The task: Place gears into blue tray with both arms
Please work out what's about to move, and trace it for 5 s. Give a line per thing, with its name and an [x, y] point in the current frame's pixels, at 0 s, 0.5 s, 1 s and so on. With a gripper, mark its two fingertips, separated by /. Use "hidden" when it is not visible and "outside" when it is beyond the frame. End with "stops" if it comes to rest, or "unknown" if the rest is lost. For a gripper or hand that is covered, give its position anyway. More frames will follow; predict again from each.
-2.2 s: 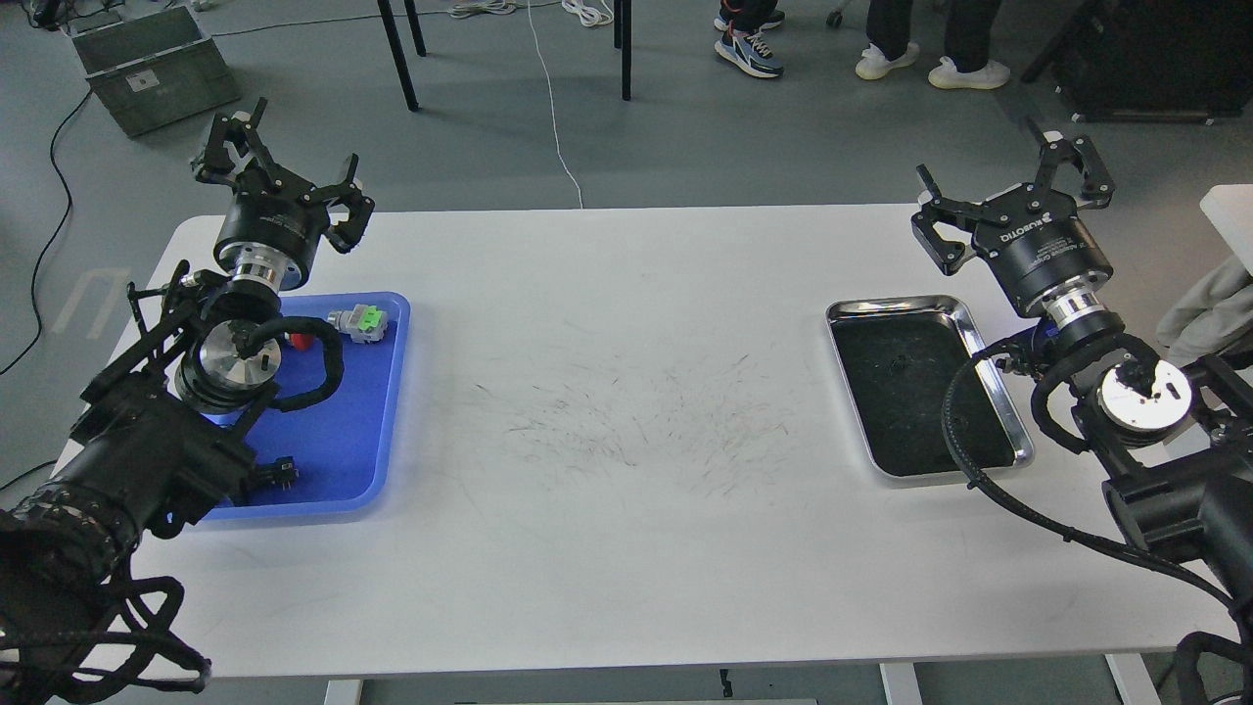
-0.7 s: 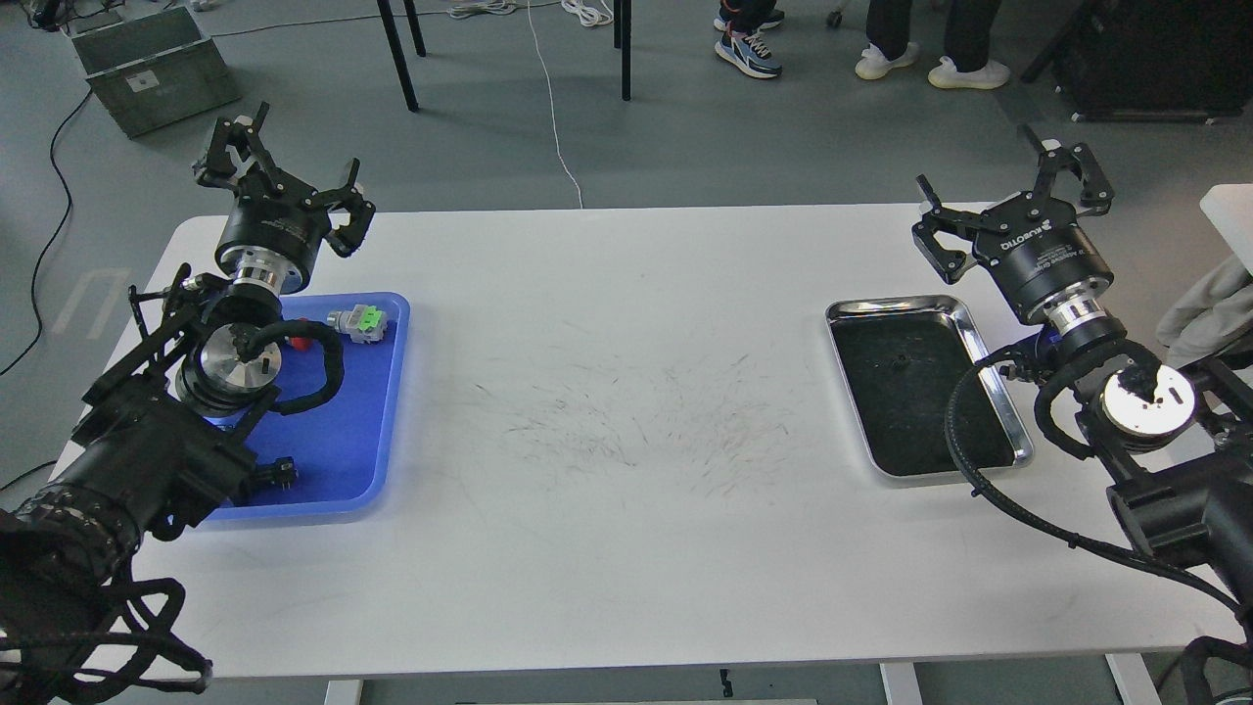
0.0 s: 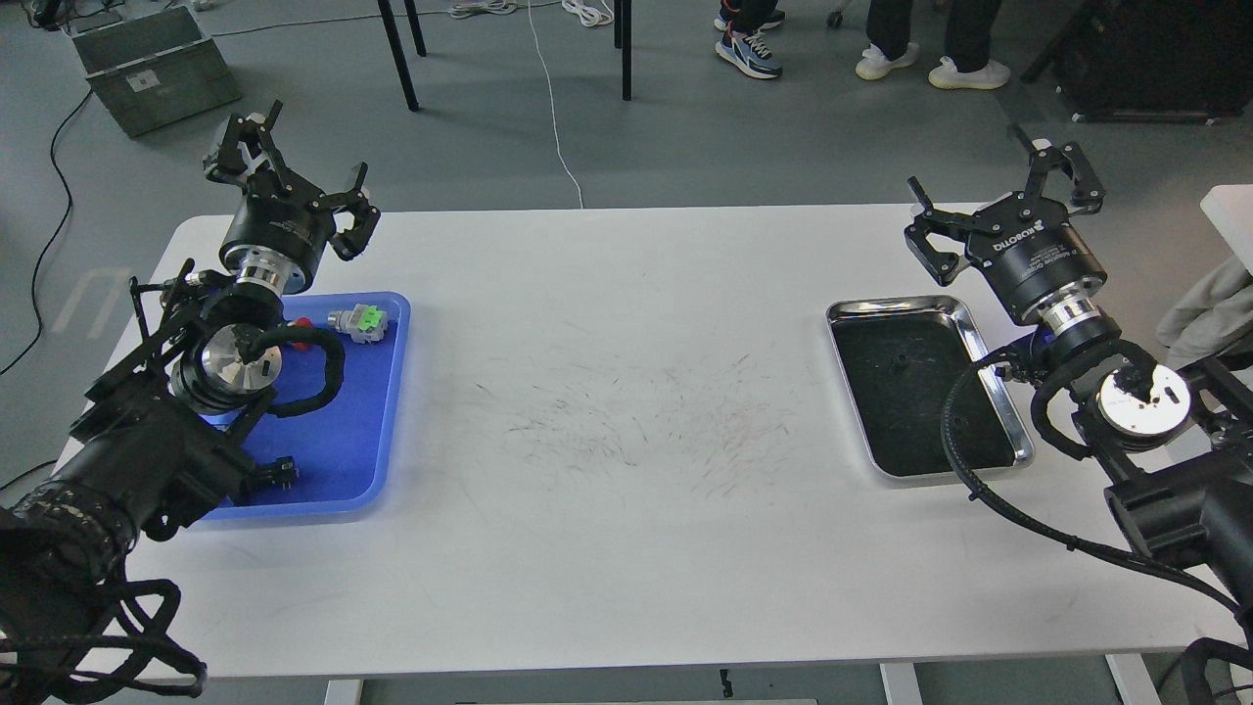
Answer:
small black gear: [899, 360] [899, 360] [899, 360] [899, 360] [899, 360] [899, 360] hidden hidden [897, 361] [890, 346] [883, 294]
robot's left gripper: [286, 112]/[364, 166] [300, 119]/[376, 174] [328, 120]/[403, 175] [339, 130]/[412, 184] [330, 126]/[404, 180] [329, 128]/[402, 182] [327, 137]/[401, 190] [327, 138]/[400, 192] [324, 142]/[397, 195] [318, 141]/[392, 194] [311, 139]/[385, 192]
robot's right gripper: [1011, 133]/[919, 182] [1019, 144]/[946, 222] [1000, 247]/[1027, 319] [969, 368]/[1044, 387] [918, 353]/[993, 356] [919, 339]/[993, 343] [889, 354]/[952, 356] [885, 363]/[938, 365] [906, 369]/[939, 369] [913, 368]/[915, 368] [895, 317]/[897, 317]

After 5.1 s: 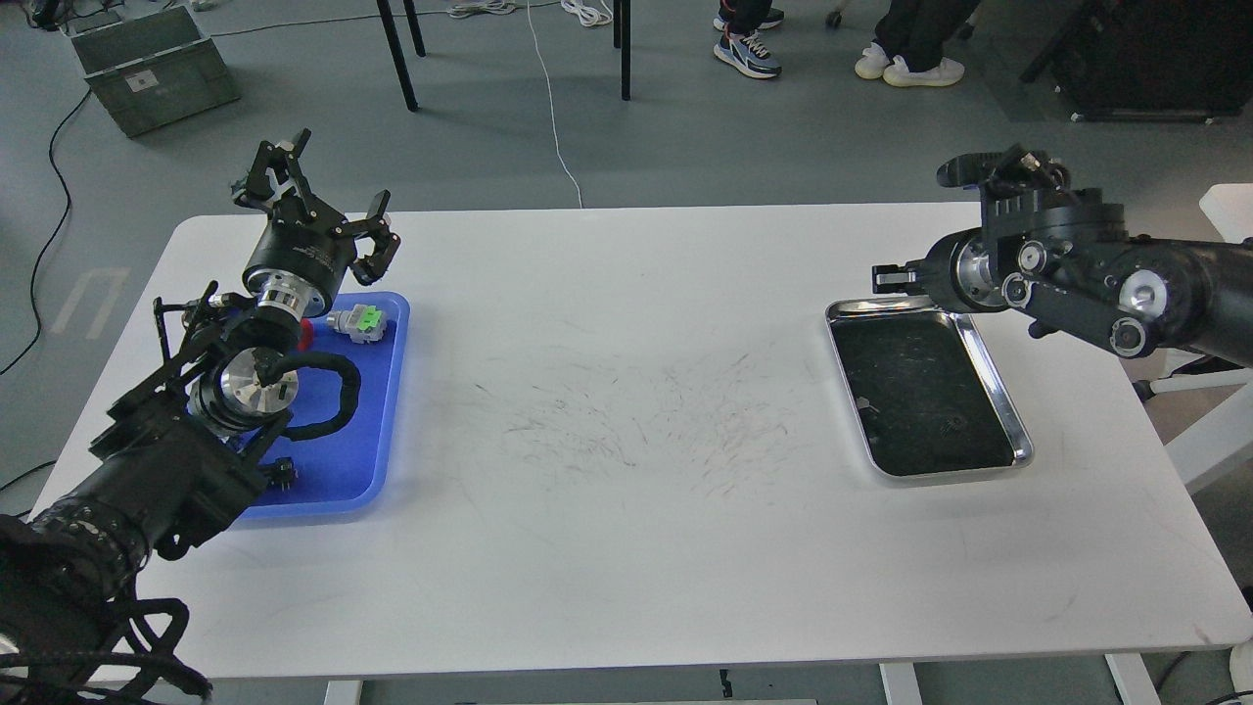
small black gear: [881, 282] [758, 294] [606, 378] [560, 428] [547, 459] [548, 472] [552, 483] stops
robot's left gripper: [311, 139]/[384, 193] [306, 140]/[380, 193] [294, 136]/[368, 190] [282, 132]/[357, 187] [283, 133]/[358, 188] [282, 131]/[357, 186] [277, 131]/[352, 186] [229, 129]/[306, 184] [382, 117]/[413, 191] [468, 208]/[431, 246] [565, 421]/[506, 384]
robot's right gripper: [899, 287]/[900, 287] [774, 283]/[775, 283] [557, 395]/[559, 395] [582, 429]/[584, 430] [553, 458]/[558, 459] [540, 472]/[567, 476] [526, 403]/[585, 421] [583, 121]/[611, 197] [972, 20]/[908, 106] [1094, 133]/[999, 189] [1089, 176]/[998, 229]

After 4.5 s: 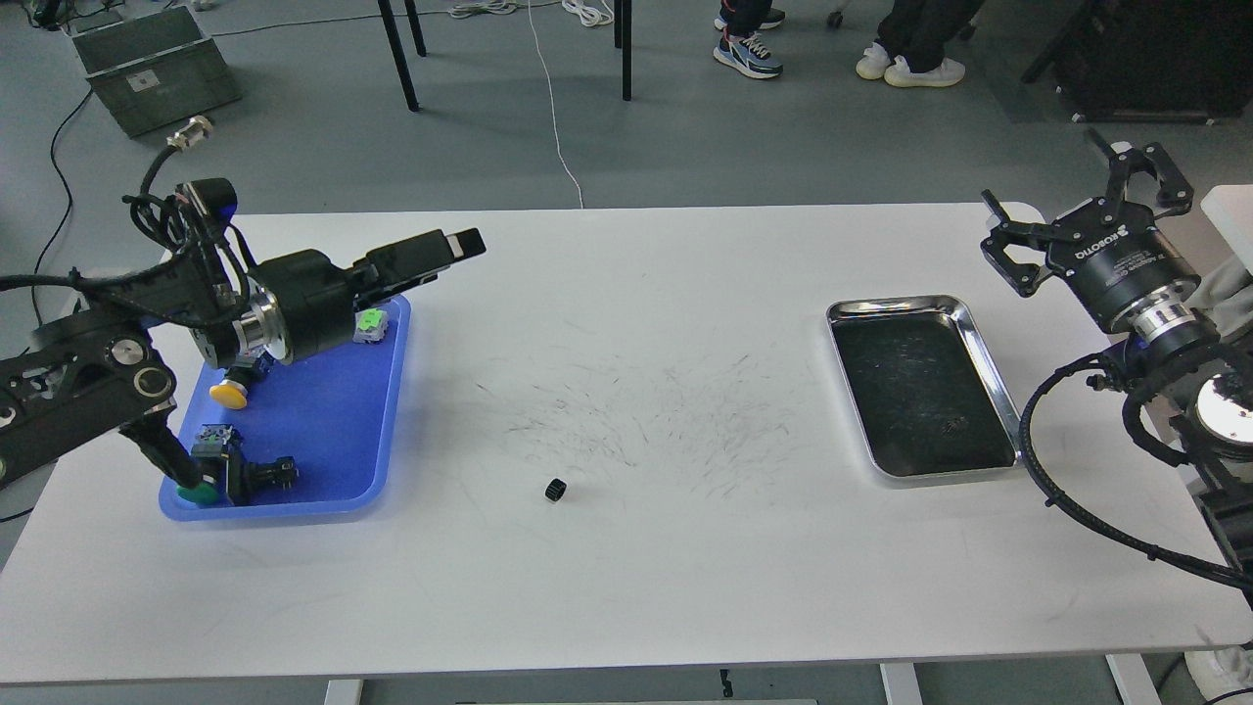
small black gear: [554, 490] [554, 490] [554, 490] [554, 490] [544, 484] [436, 321] [392, 329] [353, 345] [328, 363] [332, 366] [348, 361]
robot's left gripper: [479, 233]/[437, 263] [570, 432]/[511, 393] [572, 494]/[526, 455] [563, 491]/[538, 471] [551, 487]/[546, 483] [456, 324]/[450, 322] [387, 320]/[381, 322] [352, 336]/[346, 340] [327, 361]/[322, 368] [329, 355]/[302, 393] [300, 324]/[259, 380]
robot's right gripper: [1092, 136]/[997, 192] [1085, 184]/[996, 238] [1074, 218]/[990, 270] [1081, 216]/[996, 268] stops

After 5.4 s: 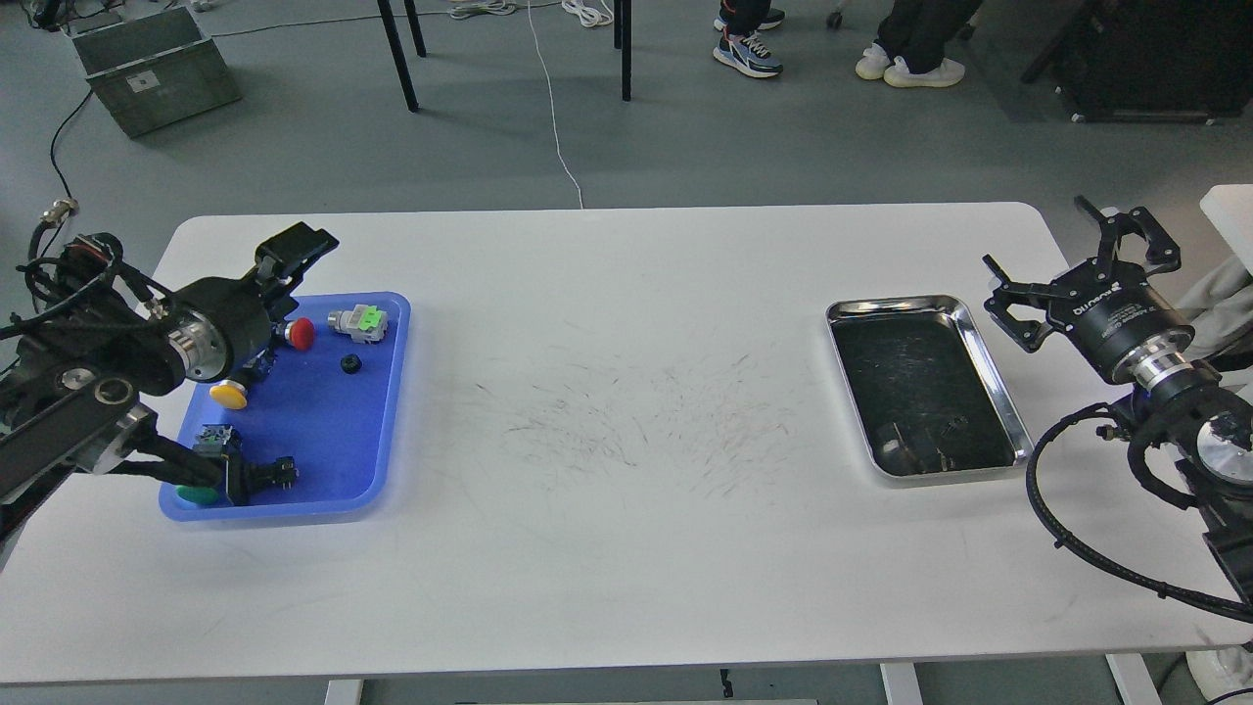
small black gear: [953, 421] [953, 421] [953, 421] [953, 421] [953, 421] [953, 421] hidden hidden hidden [952, 425] [857, 416]
robot's left gripper: [337, 223]/[305, 283] [398, 90]/[417, 173] [326, 101]/[381, 176] [303, 147]/[368, 210] [307, 152]/[370, 214] [305, 150]/[368, 213] [307, 147]/[368, 211] [304, 145]/[366, 208] stops
robot's right gripper: [1085, 203]/[999, 256] [1109, 168]/[1015, 221] [1054, 62]/[974, 158] [950, 161]/[978, 233] [962, 361]/[1041, 360] [956, 398]/[1033, 395] [929, 417]/[998, 413] [933, 420]/[988, 417] [945, 424]/[985, 422] [959, 420]/[961, 420] [930, 355]/[931, 355]

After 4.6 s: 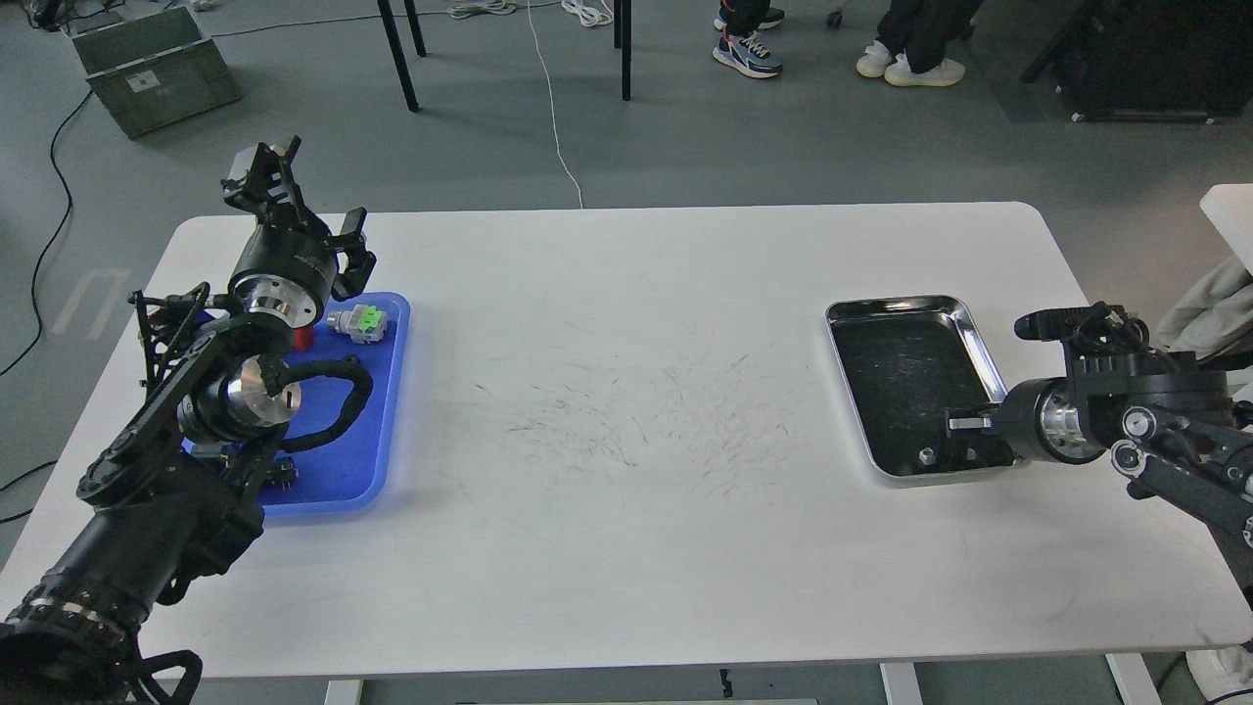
small black gear: [952, 423] [819, 414] [686, 404] [601, 426] [599, 435] [556, 445] [538, 455] [547, 451] [540, 442] [521, 433] [515, 429]
robot's left gripper: [298, 143]/[360, 206] [298, 137]/[361, 201] [299, 128]/[362, 193] [297, 134]/[357, 200] [296, 134]/[354, 201] [295, 134]/[353, 201] [300, 135]/[358, 201] [296, 134]/[354, 201] [276, 134]/[325, 205] [320, 107]/[323, 183] [517, 289]/[457, 297]
robot's right gripper: [959, 419]/[960, 419] [919, 277]/[920, 277] [650, 253]/[651, 253] [606, 425]/[607, 426] [602, 443]/[605, 444] [564, 438]/[569, 439] [532, 452]/[552, 454] [519, 408]/[573, 420] [615, 207]/[640, 267] [901, 117]/[834, 185] [1138, 228]/[1046, 259]

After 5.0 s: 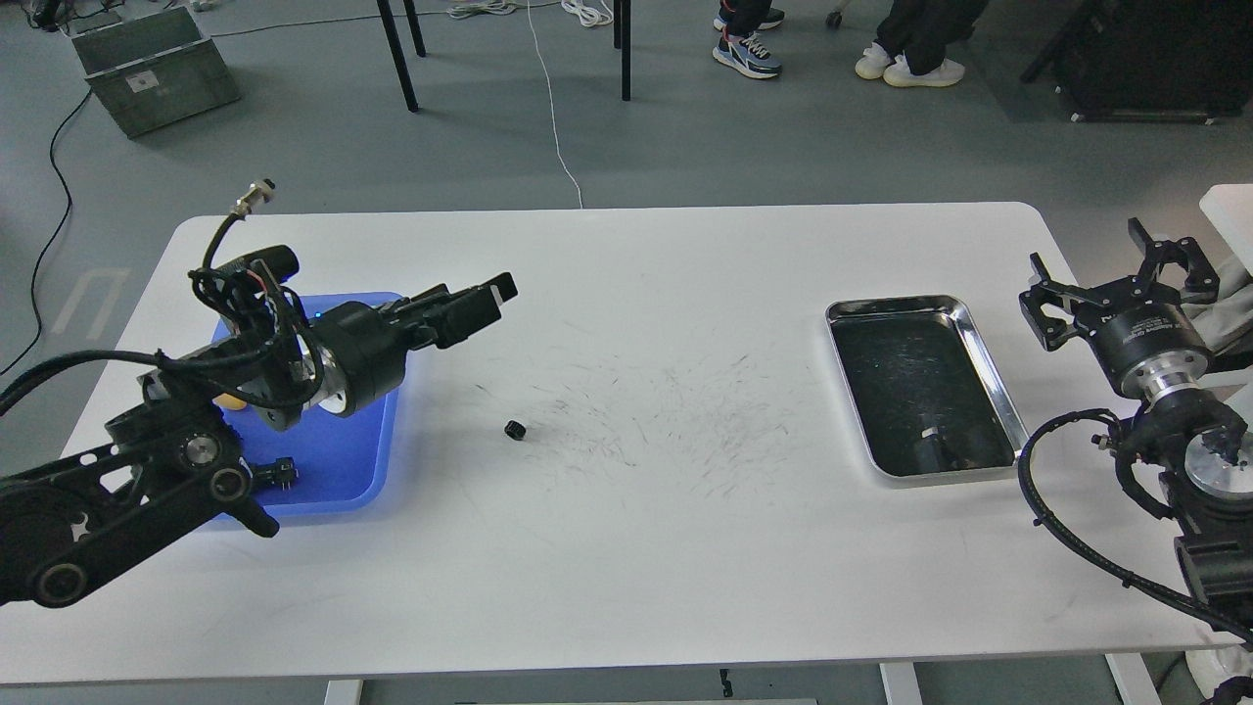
small black gear: [515, 429] [515, 429] [515, 429] [515, 429] [521, 433] [468, 347] [380, 345] hidden hidden hidden [323, 425]
robot's left gripper: [518, 292]/[458, 299] [548, 395]/[486, 349] [560, 432]/[507, 389] [553, 433]/[516, 405] [532, 435]/[527, 430] [510, 374]/[505, 370] [348, 302]/[341, 301] [350, 381]/[325, 379] [366, 383]/[293, 377] [355, 329]/[283, 334] [322, 163]/[321, 233]
robot's right gripper: [1139, 229]/[1047, 260] [1129, 237]/[1038, 267] [1102, 240]/[1015, 274] [1101, 232]/[1013, 267] [1103, 232]/[1015, 267] [1101, 221]/[1012, 257] [1100, 215]/[1011, 252] [1101, 217]/[1012, 254] [1102, 218]/[1013, 255] [1110, 213]/[1018, 251] [1059, 172]/[967, 213]

